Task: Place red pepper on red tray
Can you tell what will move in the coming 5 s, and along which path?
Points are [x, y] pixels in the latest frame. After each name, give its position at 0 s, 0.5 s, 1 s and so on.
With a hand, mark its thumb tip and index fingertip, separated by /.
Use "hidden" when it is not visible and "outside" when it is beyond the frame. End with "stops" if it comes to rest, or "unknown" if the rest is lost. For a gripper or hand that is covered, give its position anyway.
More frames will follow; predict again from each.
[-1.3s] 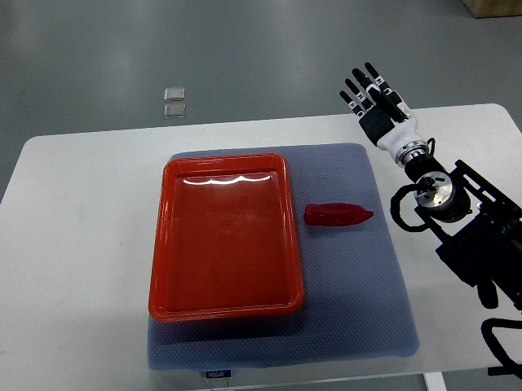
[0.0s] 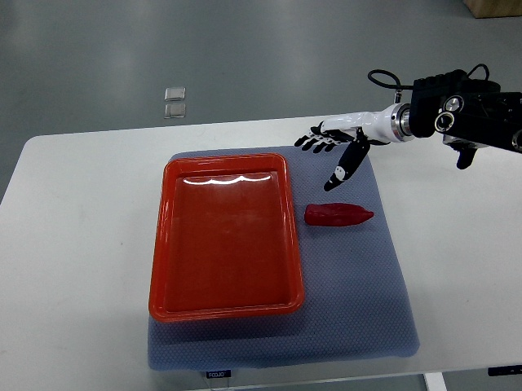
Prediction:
red pepper: [338, 214] [338, 214] [338, 214] [338, 214] [338, 215] [337, 193] [299, 162] [230, 182] [219, 209] [225, 223] [225, 223]
black and white robot hand: [327, 188]/[303, 148] [335, 205]/[312, 166] [341, 221]/[321, 183] [345, 230]/[328, 197] [346, 227]/[333, 204] [348, 201]/[337, 182] [312, 169]/[301, 149] [243, 188]/[230, 168] [230, 215]/[217, 196] [234, 228]/[223, 211] [234, 156]/[230, 127]

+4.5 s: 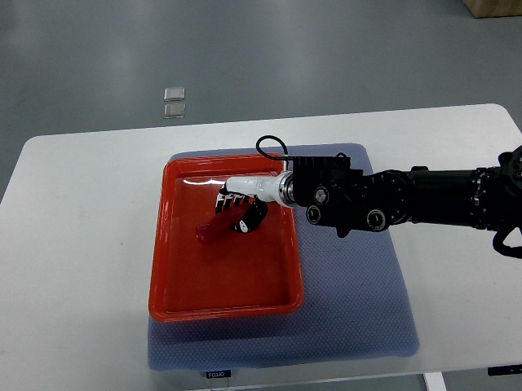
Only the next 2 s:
black and white robot hand: [234, 228]/[223, 211] [234, 156]/[230, 127] [286, 105]/[286, 72] [370, 100]/[366, 73] [371, 109]/[367, 83]

